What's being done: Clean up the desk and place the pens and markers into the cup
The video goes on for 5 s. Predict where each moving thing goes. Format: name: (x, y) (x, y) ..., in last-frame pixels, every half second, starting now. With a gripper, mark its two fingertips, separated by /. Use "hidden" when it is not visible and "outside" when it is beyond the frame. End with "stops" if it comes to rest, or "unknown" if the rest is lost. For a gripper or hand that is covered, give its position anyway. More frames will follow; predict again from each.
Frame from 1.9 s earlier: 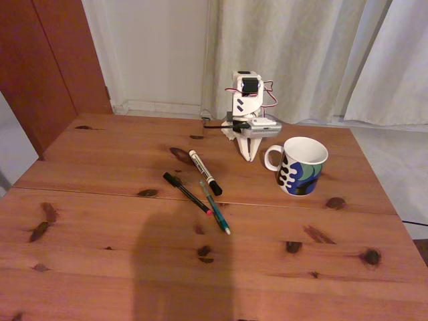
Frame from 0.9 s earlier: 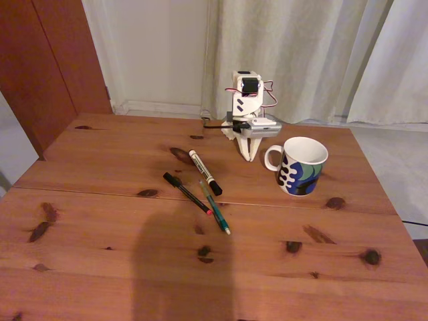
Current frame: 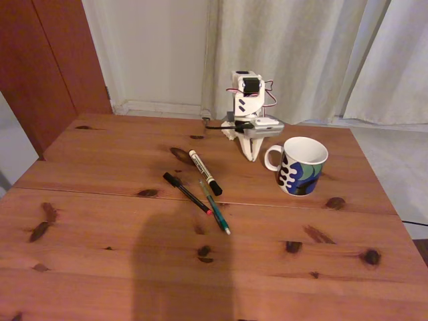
white marker with black cap: (205, 173) (205, 173) (205, 173) (205, 173) (205, 173) (205, 173) (205, 173) (212, 171) (222, 169) (233, 167) (280, 125)
gripper: (250, 161)/(250, 161) (250, 155)/(250, 155) (243, 150)/(243, 150) (216, 165)/(216, 165) (212, 167)/(212, 167) (211, 166)/(200, 168) (212, 172)/(201, 175) (211, 173)/(201, 176) (210, 176)/(207, 177) (235, 171)/(231, 171) (279, 129)/(274, 129)

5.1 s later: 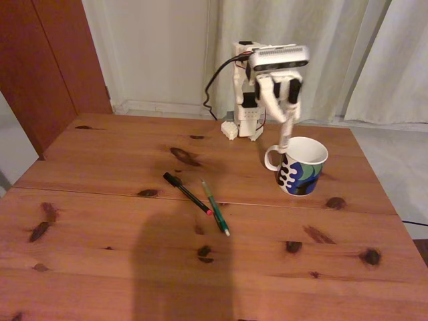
white marker with black cap: (289, 117) (317, 105) (313, 130) (309, 154) (308, 164) stops
teal pen: (215, 208) (215, 208) (215, 208) (215, 208) (215, 208) (215, 208) (215, 208) (216, 207) (223, 198) (263, 120) (314, 98)
gripper: (291, 123)/(286, 123) (323, 105)/(319, 107) (317, 129)/(310, 132) (304, 129)/(290, 132) (252, 200)/(239, 199) (230, 201)/(218, 201) (217, 201)/(206, 201) (213, 200)/(211, 200) (223, 198)/(220, 197) (264, 138)/(261, 138) (312, 113)/(309, 113)

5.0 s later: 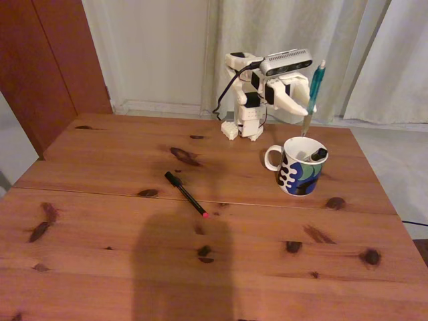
teal pen: (314, 98) (312, 128) (300, 189) (288, 238) stops
gripper: (312, 113)/(309, 113) (312, 134)/(309, 135) (310, 140)/(299, 144) (298, 148)/(286, 151) (289, 163)/(277, 164) (272, 183)/(261, 184) (290, 191)/(279, 193) (311, 205)/(298, 207) (298, 227)/(285, 228) (288, 233)/(276, 234) (288, 233)/(285, 233)

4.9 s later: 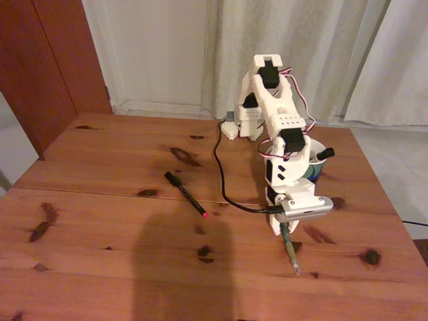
teal pen: (287, 239) (297, 239) (307, 209) (310, 164) (302, 127) (307, 121) (312, 116) (315, 117) (311, 135) (307, 160) (306, 167)
gripper: (288, 233)/(281, 234) (292, 236)/(289, 236) (308, 219)/(305, 219) (306, 162)/(302, 163) (302, 132)/(299, 133) (317, 122)/(314, 123) (313, 126)/(311, 127) (313, 128)/(311, 129) (310, 140)/(307, 141) (310, 141)/(300, 144) (287, 159)/(276, 160)

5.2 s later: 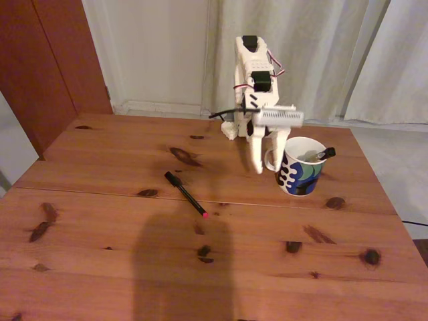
black pen with red end: (186, 194) (186, 194) (186, 194) (186, 194) (186, 194) (187, 190) (219, 170) (260, 155) (290, 138) (308, 119) (306, 132)
gripper: (276, 172)/(266, 172) (222, 198)/(212, 197) (208, 194)/(199, 196) (200, 191)/(191, 193) (192, 193)/(184, 195) (192, 192)/(190, 193) (223, 177)/(221, 177) (259, 160)/(257, 160) (295, 139)/(293, 139) (310, 122)/(308, 123) (306, 138)/(304, 138)

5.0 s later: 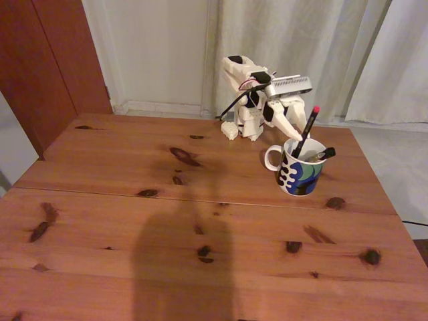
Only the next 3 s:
black pen with red end: (306, 132) (303, 162) stops
gripper: (306, 138)/(304, 138) (305, 144)/(295, 147) (286, 122)/(274, 125) (250, 144)/(239, 145) (245, 166)/(235, 165) (245, 162)/(237, 161) (245, 161)/(237, 161)

